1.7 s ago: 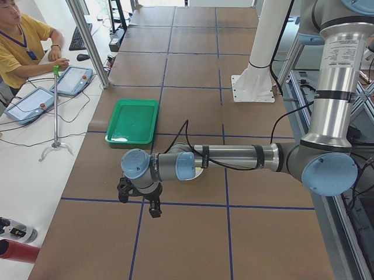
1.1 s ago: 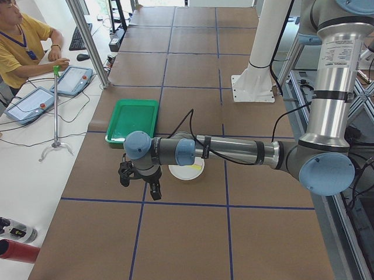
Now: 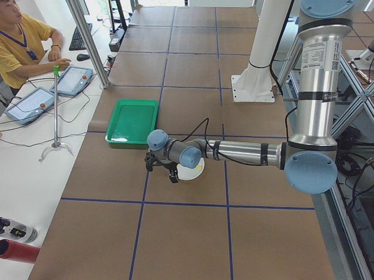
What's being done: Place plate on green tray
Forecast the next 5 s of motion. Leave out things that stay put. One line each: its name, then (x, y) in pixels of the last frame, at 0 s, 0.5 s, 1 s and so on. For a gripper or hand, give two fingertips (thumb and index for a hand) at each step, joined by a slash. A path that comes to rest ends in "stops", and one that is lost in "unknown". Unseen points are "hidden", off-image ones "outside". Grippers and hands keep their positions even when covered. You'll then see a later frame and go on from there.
white plate with yellow fork: (186, 167) (186, 167) (186, 167) (186, 167) (186, 166) (186, 165) (185, 151) (166, 141) (150, 134) (134, 127) (132, 125)
black robot gripper: (175, 182)/(176, 171) (180, 185)/(181, 174) (182, 186)/(183, 176) (183, 187)/(183, 177) (183, 186)/(183, 178) (182, 184)/(183, 180) (181, 172)/(181, 169) (163, 162)/(164, 159) (147, 153)/(147, 150) (130, 144)/(131, 141) (130, 140)/(131, 136)
human hand on the left: (63, 60)/(71, 61) (63, 60)/(71, 61) (63, 60)/(71, 61) (63, 60)/(71, 61) (63, 60)/(71, 61) (63, 60)/(71, 61) (63, 60)/(71, 61) outside outside (8, 16)/(3, 10) (7, 16)/(3, 9)

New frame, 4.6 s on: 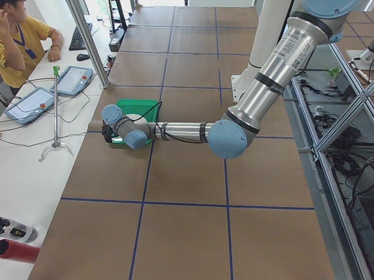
black robot gripper: (129, 143)/(130, 140) (130, 140)/(131, 136) (131, 137)/(132, 131) (135, 152)/(136, 144) (140, 171)/(141, 161) (153, 190)/(154, 181) (174, 204)/(174, 197) (182, 206)/(182, 200) (189, 209)/(189, 204) (192, 215)/(192, 210) (195, 222)/(195, 216)
human hand on the left: (8, 16)/(3, 10) (7, 16)/(3, 9) (7, 15)/(3, 9) outside outside outside (17, 29)/(14, 23) (32, 34)/(28, 24) (47, 38)/(43, 25) (54, 48)/(56, 41) (61, 57)/(68, 56)

